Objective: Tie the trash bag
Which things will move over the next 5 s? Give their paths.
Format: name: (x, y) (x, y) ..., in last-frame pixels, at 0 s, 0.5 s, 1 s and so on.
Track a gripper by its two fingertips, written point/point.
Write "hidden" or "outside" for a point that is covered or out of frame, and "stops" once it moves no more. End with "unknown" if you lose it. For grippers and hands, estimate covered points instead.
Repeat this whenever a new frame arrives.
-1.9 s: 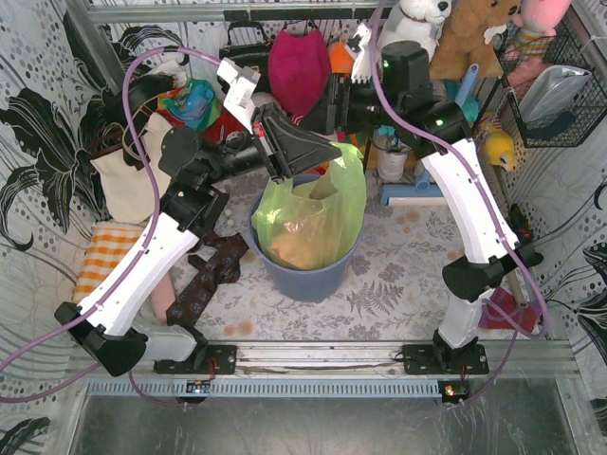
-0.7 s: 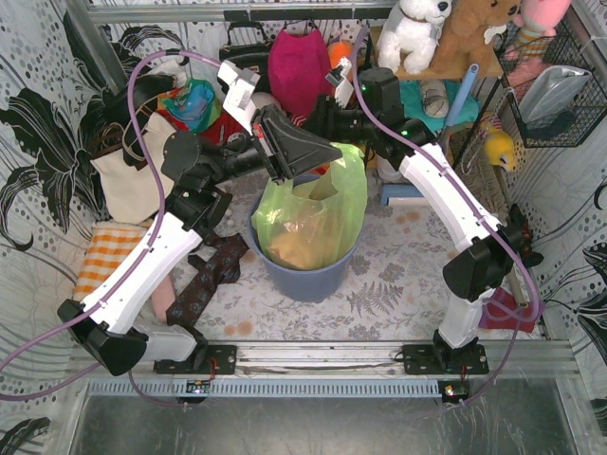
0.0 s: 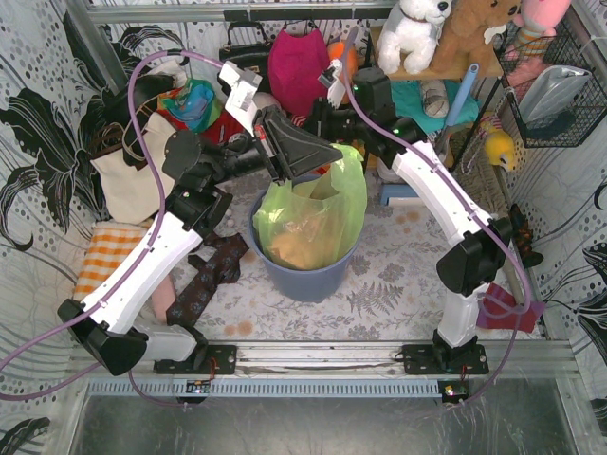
green plastic trash bag: (311, 213) (303, 209) (303, 210) (303, 213) (304, 210) (299, 206) (295, 211) (302, 216) stops
robot's left gripper: (338, 147)/(338, 147) (314, 150)/(314, 150) (283, 150)/(283, 150) (276, 152)/(276, 152) (286, 163)/(286, 163) (295, 177)/(295, 177) (294, 179)/(294, 179) (291, 184)/(291, 184) (276, 181)/(276, 181) (262, 171)/(262, 171) (265, 167)/(265, 167)
robot's right gripper: (283, 144)/(283, 144) (268, 133)/(268, 133) (277, 133)/(277, 133) (297, 156)/(297, 156) (305, 136)/(305, 136) (250, 123)/(250, 123) (217, 152)/(217, 152) (252, 160)/(252, 160) (282, 152)/(282, 152) (301, 154)/(301, 154) (304, 166)/(304, 166)

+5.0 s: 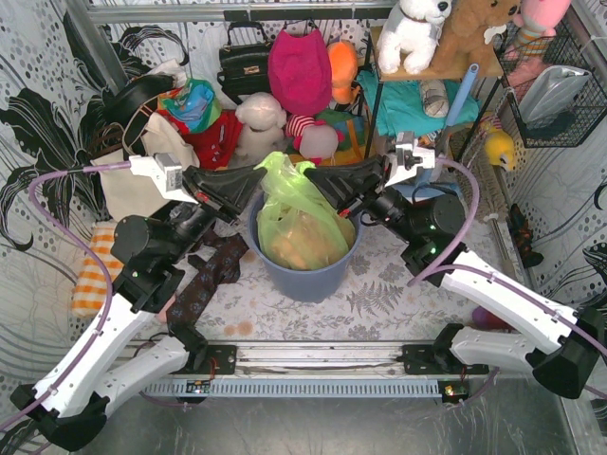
green plastic trash bag: (303, 217) (303, 220) (302, 221) (302, 222) (303, 222) (305, 222) (303, 215) (301, 209) (300, 204) (303, 198) (306, 192)
robot's left gripper: (265, 167)/(265, 167) (264, 163)/(264, 163) (266, 164)/(266, 164) (268, 166)/(268, 166) (270, 166)/(270, 166) (282, 174)/(282, 174) (292, 181)/(292, 181) (293, 173)/(293, 173) (333, 165)/(333, 165) (330, 136)/(330, 136) (337, 134)/(337, 134)
robot's right gripper: (305, 170)/(305, 170) (300, 195)/(300, 195) (294, 209)/(294, 209) (286, 216)/(286, 216) (299, 206)/(299, 206) (309, 181)/(309, 181) (288, 148)/(288, 148) (247, 135)/(247, 135) (231, 132)/(231, 132) (230, 119)/(230, 119) (249, 111)/(249, 111)

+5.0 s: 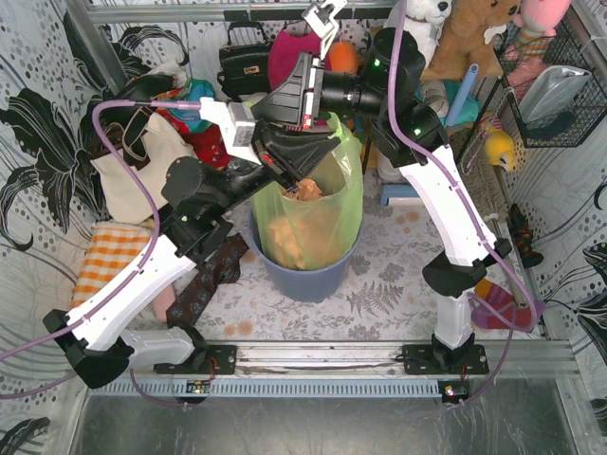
green plastic trash bag: (306, 192) (308, 191) (304, 191) (303, 187) (302, 193) (306, 200) (311, 207) (307, 210) (304, 207) (300, 212) (303, 206)
robot's left gripper: (336, 134)/(336, 134) (362, 144)/(362, 144) (377, 138)/(377, 138) (370, 103)/(370, 103) (351, 122)/(351, 122) (325, 160)/(325, 160) (338, 185)/(338, 185) (313, 182)/(313, 182) (291, 172)/(291, 172) (277, 165)/(277, 165) (282, 168)/(282, 168)
robot's right gripper: (248, 111)/(248, 111) (249, 106)/(249, 106) (243, 110)/(243, 110) (253, 95)/(253, 95) (229, 121)/(229, 121) (245, 119)/(245, 119) (284, 143)/(284, 143) (293, 149)/(293, 149) (277, 120)/(277, 120) (291, 144)/(291, 144) (281, 118)/(281, 118)

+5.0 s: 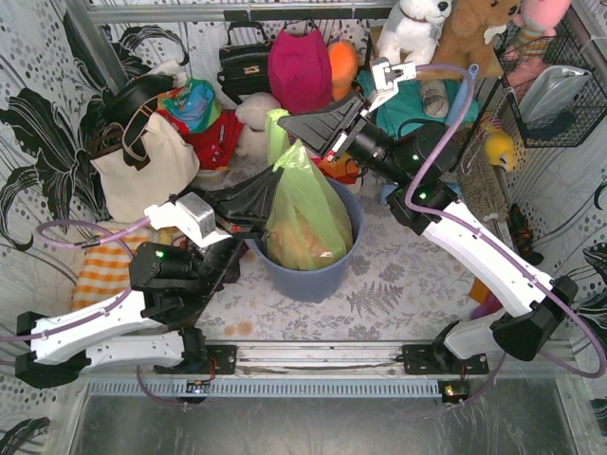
green plastic trash bag: (303, 206) (303, 208) (301, 210) (302, 218) (302, 221) stops
robot's left gripper: (283, 168)/(283, 168) (296, 170)/(296, 170) (268, 162)/(268, 162) (267, 163)/(267, 163) (269, 164)/(269, 164) (273, 161)/(273, 161) (286, 169)/(286, 169) (295, 176)/(295, 176) (295, 178)/(295, 178) (301, 184)/(301, 184) (302, 191)/(302, 191)
robot's right gripper: (280, 118)/(280, 118) (283, 135)/(283, 135) (303, 150)/(303, 150) (302, 179)/(302, 179) (306, 209)/(306, 209) (292, 225)/(292, 225) (291, 221)/(291, 221) (290, 219)/(290, 219) (289, 220)/(289, 220) (286, 208)/(286, 208) (301, 203)/(301, 203)

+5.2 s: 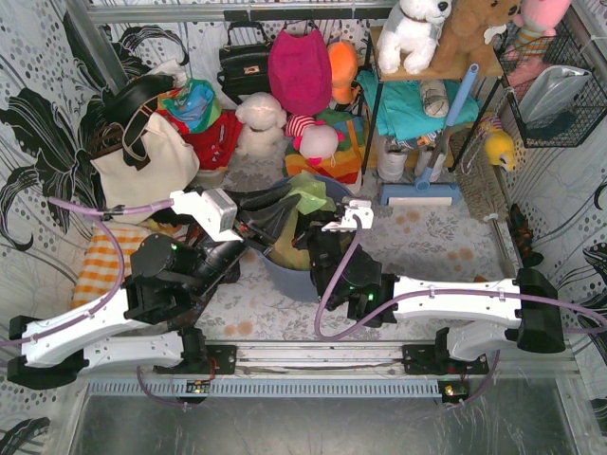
robot's left gripper: (294, 188)/(303, 196) (235, 173)/(263, 185) (233, 173)/(266, 182) (264, 189)/(285, 201) (292, 205)/(298, 214) (292, 216)/(292, 216) (290, 235)/(290, 235) (303, 254)/(303, 254) (266, 224)/(276, 238) (262, 201)/(276, 211) (268, 191)/(275, 196)
robot's right gripper: (303, 203)/(303, 203) (306, 205)/(306, 205) (308, 206)/(308, 206) (310, 205)/(310, 205) (310, 207)/(310, 207) (311, 203)/(311, 203) (302, 197)/(302, 197) (287, 202)/(287, 202) stops

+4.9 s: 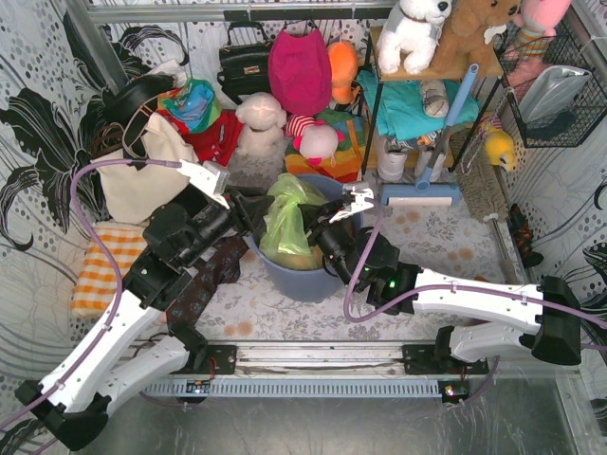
robot's left gripper: (264, 190)/(275, 197) (275, 207)/(275, 207) (271, 215)/(276, 220) (260, 187)/(272, 196) (274, 191)/(274, 191) (279, 217)/(279, 217) (287, 238)/(287, 238) (283, 238)/(287, 244) (243, 211)/(258, 224) (253, 194)/(269, 198) (267, 196)/(271, 198)
robot's right gripper: (288, 204)/(288, 204) (288, 203)/(288, 203) (286, 204)/(286, 204) (286, 205)/(286, 205) (287, 204)/(287, 204) (286, 203)/(286, 203) (277, 199)/(277, 199) (269, 205)/(269, 205) stops

